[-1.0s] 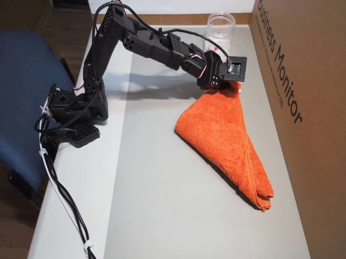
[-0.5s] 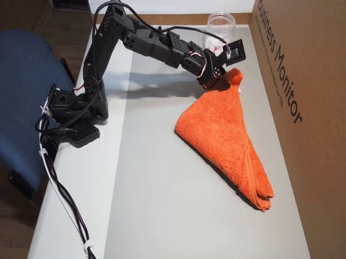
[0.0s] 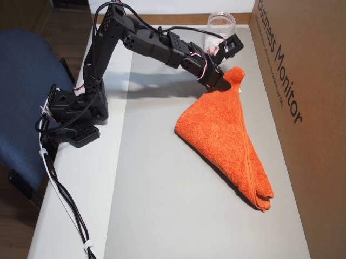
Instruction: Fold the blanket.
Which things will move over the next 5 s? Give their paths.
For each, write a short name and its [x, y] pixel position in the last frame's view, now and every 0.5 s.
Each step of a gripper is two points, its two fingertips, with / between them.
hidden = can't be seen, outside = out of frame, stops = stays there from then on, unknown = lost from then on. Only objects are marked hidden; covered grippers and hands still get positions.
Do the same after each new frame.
black robot gripper: [231, 87]/[230, 84] [230, 81]/[228, 77] [230, 75]/[227, 70] [229, 69]/[225, 63] [229, 68]/[224, 60] [235, 50]/[228, 41] [245, 51]/[239, 42] [253, 55]/[247, 44] [249, 66]/[245, 55] [239, 69]/[239, 63] [224, 76]/[226, 71]

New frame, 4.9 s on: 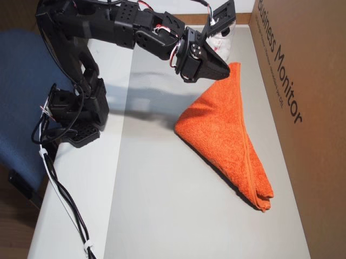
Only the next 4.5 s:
black robot gripper: [228, 76]/[230, 71] [208, 76]/[210, 72] [189, 77]/[190, 73] [172, 81]/[174, 77] [162, 89]/[164, 86] [160, 98]/[162, 95] [158, 107]/[160, 104] [156, 117]/[157, 113] [149, 121]/[151, 118] [138, 126]/[140, 124]

